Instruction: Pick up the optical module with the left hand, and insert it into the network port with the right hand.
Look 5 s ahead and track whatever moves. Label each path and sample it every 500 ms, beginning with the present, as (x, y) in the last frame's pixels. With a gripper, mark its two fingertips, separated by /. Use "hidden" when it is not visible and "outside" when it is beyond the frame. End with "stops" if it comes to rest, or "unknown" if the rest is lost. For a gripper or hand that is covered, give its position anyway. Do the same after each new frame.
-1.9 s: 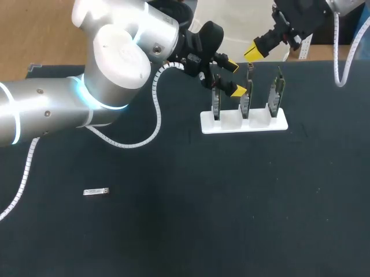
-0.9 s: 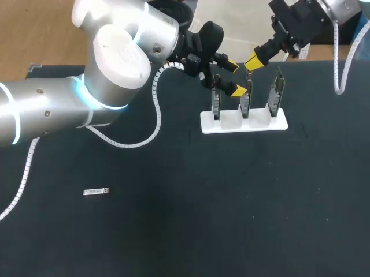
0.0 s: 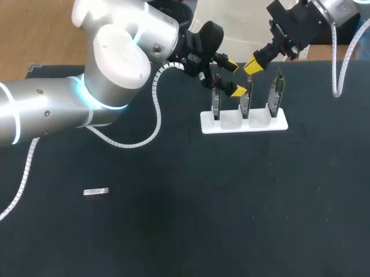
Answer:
robot's left gripper: (236, 69)/(243, 91) (236, 69)/(243, 91) (236, 69)/(243, 91) (236, 69)/(243, 91) (236, 69)/(243, 91) (236, 69)/(243, 91) (236, 69)/(243, 91) (236, 69)/(243, 91) (238, 53)/(245, 76) (203, 35)/(210, 65) (140, 75)/(147, 107)
robot's right gripper: (247, 71)/(247, 71) (246, 71)/(246, 71) (255, 59)/(255, 59) (283, 58)/(283, 58) (295, 65)/(295, 65) (294, 66)/(294, 66) (296, 71)/(290, 61) (298, 76)/(287, 57) stops

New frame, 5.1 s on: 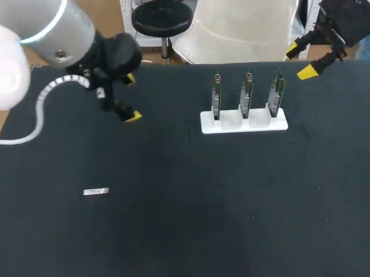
robot's left gripper: (129, 84)/(136, 116) (91, 125)/(94, 157) (82, 157)/(84, 189) (92, 169)/(95, 202) (91, 178)/(96, 211) (84, 180)/(88, 213) (82, 181)/(85, 214) (85, 178)/(86, 209) (87, 181)/(88, 212) (86, 183)/(88, 214) (87, 192)/(88, 206)

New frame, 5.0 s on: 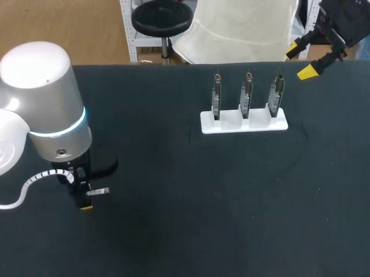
silver optical module with white label: (97, 192) (103, 188) (121, 139) (138, 90) (169, 55) (205, 42) (235, 37) (262, 38) (278, 40) (284, 45) (286, 47)
robot's left gripper: (87, 192)/(88, 206) (92, 191)/(92, 195) (106, 143)/(107, 147) (129, 87)/(131, 91) (163, 57)/(164, 61) (202, 45)/(203, 49) (234, 42)/(235, 46) (259, 46)/(261, 49) (277, 49)/(278, 53) (281, 55)/(283, 58) (284, 57)/(285, 60)

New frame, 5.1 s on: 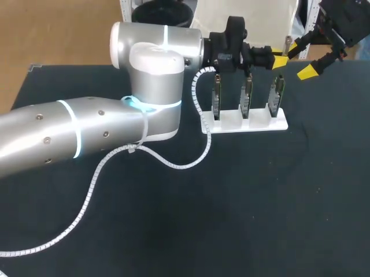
robot's right gripper: (298, 76)/(287, 57) (298, 76)/(287, 57) (298, 76)/(287, 57) (298, 76)/(287, 57) (298, 73)/(287, 54) (301, 54)/(290, 33) (296, 51)/(284, 28) (290, 53)/(278, 31) (288, 53)/(278, 32) (287, 47)/(281, 35) (284, 44)/(282, 41)

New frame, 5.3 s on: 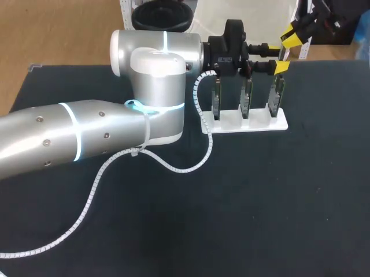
silver optical module with white label: (284, 49) (283, 50) (283, 50) (282, 50) (281, 50) (283, 51) (284, 53) (284, 55) (284, 57) (283, 63) (282, 66)
robot's left gripper: (281, 54)/(286, 64) (277, 50)/(287, 70) (269, 56)/(278, 76) (264, 63)/(273, 81) (264, 61)/(273, 81) (266, 64)/(275, 84) (267, 67)/(276, 86) stops
robot's right gripper: (283, 44)/(282, 41) (283, 44)/(282, 41) (283, 44)/(281, 40) (282, 44)/(280, 41) (281, 44)/(280, 41) (283, 45)/(281, 41) (283, 46)/(282, 43) (285, 47)/(283, 43) (285, 52)/(284, 48) (284, 57)/(282, 54) (283, 60)/(282, 57)

